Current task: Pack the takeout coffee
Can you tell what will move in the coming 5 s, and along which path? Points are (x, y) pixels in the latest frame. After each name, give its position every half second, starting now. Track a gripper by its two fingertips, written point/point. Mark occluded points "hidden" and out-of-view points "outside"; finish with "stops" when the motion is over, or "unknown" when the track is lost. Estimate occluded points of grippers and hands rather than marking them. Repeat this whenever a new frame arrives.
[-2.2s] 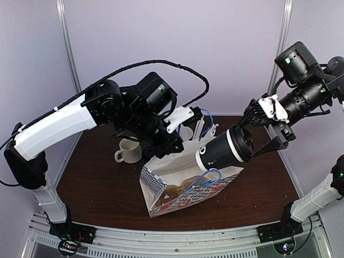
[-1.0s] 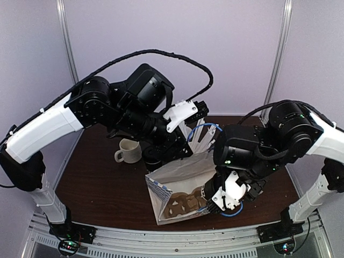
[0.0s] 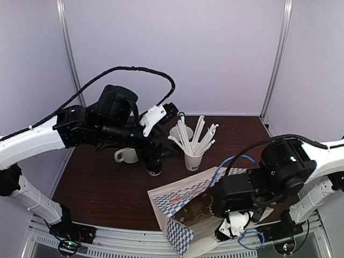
blue checkered paper bag: (204, 209) (204, 208) (203, 208) (203, 207) (203, 206) (201, 198) (198, 189) (196, 184) (196, 182) (199, 183) (200, 184)
black lidded coffee cup: (223, 209) (216, 203) (216, 201) (214, 199) (215, 200) (215, 198) (215, 195) (215, 194) (215, 193) hidden hidden
robot's left gripper: (166, 135)/(176, 154) (166, 135)/(174, 153) (172, 145)/(179, 162) (173, 147)/(180, 163) (173, 147)/(180, 163) (173, 147)/(179, 164) (156, 132)/(165, 145) (150, 128)/(160, 140) (147, 123)/(157, 136) (136, 119)/(148, 130) (136, 133)/(148, 143)
robot's right gripper: (242, 210)/(224, 197) (231, 202)/(214, 187) (233, 204)/(218, 190) (229, 201)/(216, 185) (230, 205)/(216, 190) (227, 199)/(215, 184) (222, 198)/(211, 182) (220, 198)/(212, 183) (220, 198)/(212, 183) (221, 193)/(210, 172) (222, 183)/(210, 159)

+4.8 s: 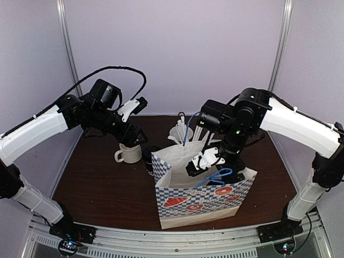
black lidded coffee cup: (153, 160) (153, 160) (153, 160) (153, 160) (153, 160) (153, 160) (153, 160) (153, 160) (153, 160) (153, 160) (149, 150)
robot's left gripper: (135, 131)/(147, 141) (142, 144)/(153, 153) (145, 145)/(155, 155) (147, 146)/(156, 156) (146, 146)/(156, 156) (147, 145)/(157, 155) (148, 148)/(157, 158) (146, 146)/(155, 159) (146, 147)/(155, 159) (147, 149)/(156, 160) (143, 140)/(151, 152)
robot's right gripper: (223, 189)/(211, 166) (226, 178)/(213, 152) (227, 176)/(215, 149) (227, 176)/(215, 149) (228, 176)/(215, 150) (229, 173)/(215, 146) (243, 130)/(239, 98) (249, 121)/(248, 91) (245, 123)/(244, 94) (245, 125)/(243, 97) (236, 121)/(237, 96)

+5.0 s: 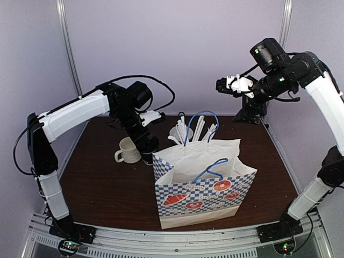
blue checkered paper bag: (200, 184) (201, 184) (202, 184) (211, 178) (225, 172) (233, 175) (236, 186) (236, 192) stops
black lidded coffee cup: hidden hidden hidden (225, 196) (234, 184) (241, 181) (243, 190) (244, 195) stops
black lidded coffee cup: (148, 149) (147, 132) (145, 114) (147, 103) (169, 105) (201, 138) (223, 179) hidden hidden hidden hidden
brown cardboard cup carrier: hidden hidden hidden (204, 196) (216, 187) (223, 184) hidden hidden hidden hidden hidden
robot's left gripper: (141, 137)/(150, 149) (118, 101)/(129, 114) (124, 90)/(133, 104) (131, 91)/(139, 104) (146, 88)/(154, 100) (188, 116)/(192, 138) (218, 166)/(218, 194) (221, 175)/(216, 200) (224, 173)/(218, 196) (221, 179)/(214, 200) (218, 177)/(211, 198)
robot's right gripper: (234, 121)/(235, 97) (222, 144)/(217, 127) (207, 143)/(207, 141) (227, 138)/(227, 138) (249, 141)/(249, 141) (250, 145)/(250, 145) (258, 158)/(258, 158) (258, 163)/(258, 163) (257, 164)/(257, 164) (258, 168)/(258, 168) (257, 168)/(257, 168)

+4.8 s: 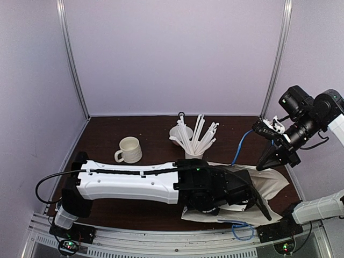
blue checkered paper bag: (235, 194) (235, 191) (234, 189) (232, 188) (231, 187) (232, 186) (232, 184) (232, 183) (231, 185) (233, 185) (237, 180)
black lidded coffee cup: (243, 197) (243, 197) (242, 196) (243, 195) (243, 195) (243, 194) (243, 192) (243, 192) (243, 193) (243, 193) (244, 189)
black lidded coffee cup: hidden hidden hidden (218, 188) (218, 188) (218, 187) (219, 187) (218, 186) (216, 185) (217, 185) (221, 182)
robot's left gripper: (219, 180)/(212, 200) (217, 176)/(211, 196) (219, 174)/(214, 194) (219, 171)/(215, 191) (219, 168)/(215, 189) (223, 170)/(219, 191) (223, 169)/(219, 190) (220, 169)/(217, 189) (219, 166)/(215, 186) (220, 168)/(216, 189) (222, 167)/(219, 187)
robot's right gripper: (257, 168)/(257, 168) (257, 168)/(257, 168) (257, 168)/(257, 168) (257, 168)/(257, 168) (257, 168)/(257, 168) (257, 168)/(257, 168) (258, 168)/(258, 168) (257, 167)/(257, 167) (256, 163)/(256, 163) (256, 163)/(256, 163) (259, 165)/(256, 157)

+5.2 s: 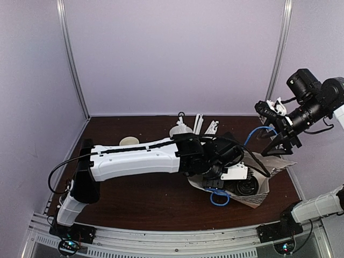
blue checkered paper bag: (240, 175) (241, 172) (240, 172) (240, 173) (239, 174) (237, 175) (239, 176) (240, 176) (239, 175) (236, 174) (229, 181)
black lidded coffee cup: (246, 186) (247, 183) (246, 186) (247, 186) (247, 186) (243, 189) (244, 189) (246, 188) (246, 188) (245, 191) (243, 195)
robot's left gripper: (223, 166)/(221, 185) (222, 163)/(222, 182) (220, 165)/(221, 184) (222, 164)/(222, 182) (221, 165)/(223, 183) (219, 167)/(221, 185) (221, 167)/(224, 184) (222, 166)/(227, 182) (222, 166)/(227, 181) (221, 164)/(226, 185) (220, 161)/(225, 184)
robot's right gripper: (263, 154)/(258, 139) (273, 124)/(274, 112) (265, 138)/(270, 136) (249, 163)/(252, 162) (242, 177)/(244, 175) (241, 179)/(244, 177) (248, 172)/(252, 171) (249, 174)/(252, 173) (250, 171)/(253, 170) stops

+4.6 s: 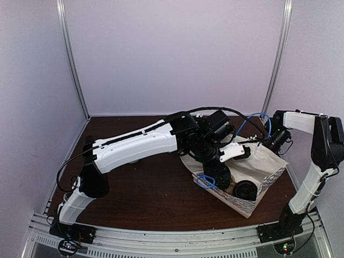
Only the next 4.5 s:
blue checkered paper bag: (235, 174) (227, 183) (222, 189) (223, 186) (223, 181) (223, 177) (223, 177) (227, 179) (237, 169) (240, 164)
black lidded coffee cup: (245, 191) (242, 196) (241, 199) (241, 198) (241, 197) (241, 197) (241, 197) (241, 197) hidden hidden
black lidded coffee cup: (219, 176) (217, 183) (216, 187) (216, 185) (217, 184) (217, 184) (218, 183) (220, 170) (195, 162) hidden
robot's left gripper: (221, 163)/(226, 185) (219, 163)/(224, 186) (218, 172)/(218, 199) (215, 161)/(218, 188) (207, 168)/(208, 194) (208, 165)/(207, 189) (207, 162)/(207, 185) (211, 147)/(211, 173) (204, 130)/(203, 159) (157, 109)/(156, 140)
robot's right gripper: (250, 170)/(253, 169) (249, 170)/(252, 170) (253, 169)/(255, 166) (252, 169)/(255, 166) (253, 169)/(255, 166) (253, 171)/(254, 167) (252, 171)/(253, 168) (250, 169)/(251, 167) (249, 162)/(252, 161) (249, 163)/(252, 162)

